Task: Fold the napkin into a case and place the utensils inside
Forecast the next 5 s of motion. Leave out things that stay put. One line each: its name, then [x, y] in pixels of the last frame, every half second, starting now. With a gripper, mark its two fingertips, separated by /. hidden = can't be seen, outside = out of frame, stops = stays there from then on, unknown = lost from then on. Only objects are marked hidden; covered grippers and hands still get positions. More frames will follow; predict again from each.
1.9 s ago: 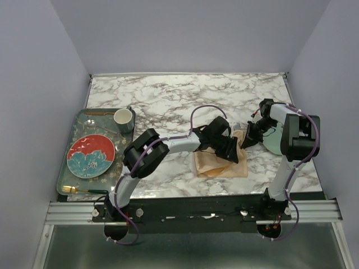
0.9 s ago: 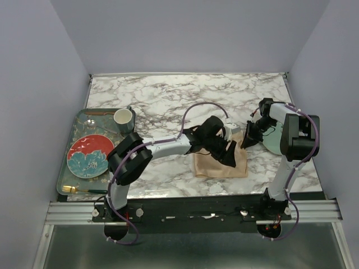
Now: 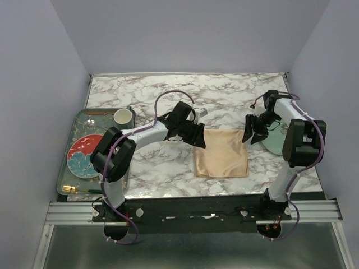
peach cloth napkin: [222, 154] [217, 154] [202, 155] [199, 156] stops
robot's left gripper: [201, 144]/[205, 146] [177, 130]/[183, 132] [169, 136]/[175, 138] [186, 145]/[188, 146] [191, 152]/[192, 153] [191, 153]/[191, 154] [191, 153]/[191, 154] [188, 138]/[191, 140] [168, 145]/[174, 147] [172, 144]/[174, 145] [174, 133]/[177, 134]
robot's right gripper: [243, 142]/[251, 144] [239, 150]/[242, 151] [218, 148]/[223, 151] [222, 150]/[230, 153] [219, 159]/[227, 164] [216, 161]/[224, 168] [217, 160]/[223, 166] [224, 145]/[229, 147] [225, 146]/[231, 146] [222, 155]/[225, 155] [213, 165]/[219, 167]

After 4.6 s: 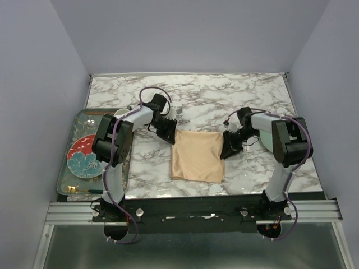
robot's left gripper: [173, 143]/[174, 143] [174, 129]/[178, 132] [169, 123]/[174, 128] [168, 136]/[172, 141] [167, 140]/[171, 145] [167, 141]/[171, 145] [167, 141]/[171, 145] [168, 135]/[174, 140] [159, 92]/[173, 104] [176, 95]/[188, 104] [179, 98]/[190, 104]
robot's right gripper: [221, 158]/[223, 159] [215, 163]/[221, 165] [222, 133]/[227, 132] [221, 140]/[225, 139] [223, 142]/[224, 141] [222, 142]/[225, 140] [224, 143]/[224, 143] [225, 141]/[225, 141] [225, 109]/[238, 99] [212, 106]/[224, 99] [218, 94]/[227, 100]

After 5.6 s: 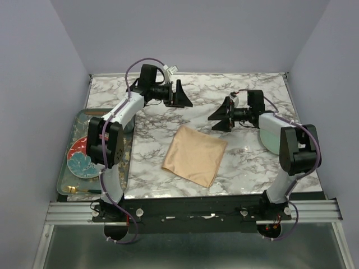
robot's left gripper: [185, 106]/[192, 104] [199, 126]/[204, 121] [195, 130]/[200, 124] [191, 127]/[197, 123] [181, 148]/[187, 147] [180, 151]/[185, 149] [183, 160]/[188, 158] [182, 166]/[186, 162] [182, 165]/[187, 163] [182, 171]/[186, 167] [181, 165]/[185, 164]
robot's right gripper: [209, 119]/[212, 128] [203, 126]/[206, 136] [203, 132]/[208, 142] [204, 131]/[209, 141] [205, 131]/[211, 141] stops

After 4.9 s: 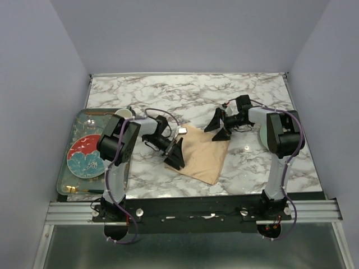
robot's left gripper: [180, 168]/[185, 166] [181, 165]/[185, 165] [183, 158]/[188, 157] [198, 122]/[205, 118] [192, 125]/[199, 119] [186, 116]/[194, 116] [161, 157]/[161, 158] [161, 168]/[161, 168] [163, 152]/[163, 152] [155, 162]/[155, 164] [165, 161]/[165, 163]
robot's right gripper: [205, 131]/[213, 140] [206, 131]/[213, 140] [206, 131]/[213, 139] [207, 127]/[213, 134] [208, 131]/[215, 140] [209, 132]/[215, 140] [215, 129]/[225, 131] [217, 136]/[227, 137] [218, 148]/[226, 150] [219, 147]/[228, 149] [224, 147]/[234, 150]

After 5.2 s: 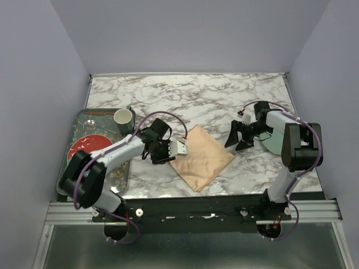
robot's left gripper: [164, 159]/[165, 164] [184, 181]/[183, 187] [193, 186]/[191, 191] [196, 189]/[196, 191] [194, 188]/[194, 188] [205, 161]/[205, 161] [204, 139]/[204, 139] [199, 132]/[199, 132] [197, 132]/[197, 132] [196, 126]/[196, 126] [188, 119]/[192, 126]
robot's right gripper: [225, 146]/[235, 149] [225, 139]/[234, 143] [224, 140]/[233, 144] [224, 141]/[233, 145] [225, 141]/[234, 144] [225, 140]/[234, 143] [226, 139]/[232, 142] [226, 138]/[229, 140] [226, 139]/[228, 140] stops

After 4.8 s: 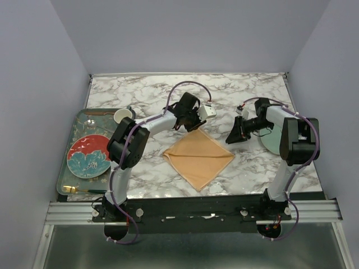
robot's left gripper: [195, 124]/[196, 128] [177, 115]/[183, 121] [166, 144]/[172, 148] [166, 151]/[167, 151] [163, 154]/[164, 155] [160, 138]/[167, 143] [181, 147]/[186, 147] [182, 156]/[186, 155] [182, 160]/[186, 158] [182, 159]/[186, 156] [184, 153]/[185, 152]
robot's right gripper: [226, 141]/[228, 142] [225, 139]/[227, 140] [217, 142]/[219, 143] [217, 146]/[220, 147] [219, 149]/[221, 150] [216, 139]/[221, 140] [201, 142]/[206, 146] [204, 150]/[208, 154] [209, 152]/[213, 156] [213, 152]/[217, 156] [198, 149]/[202, 153]

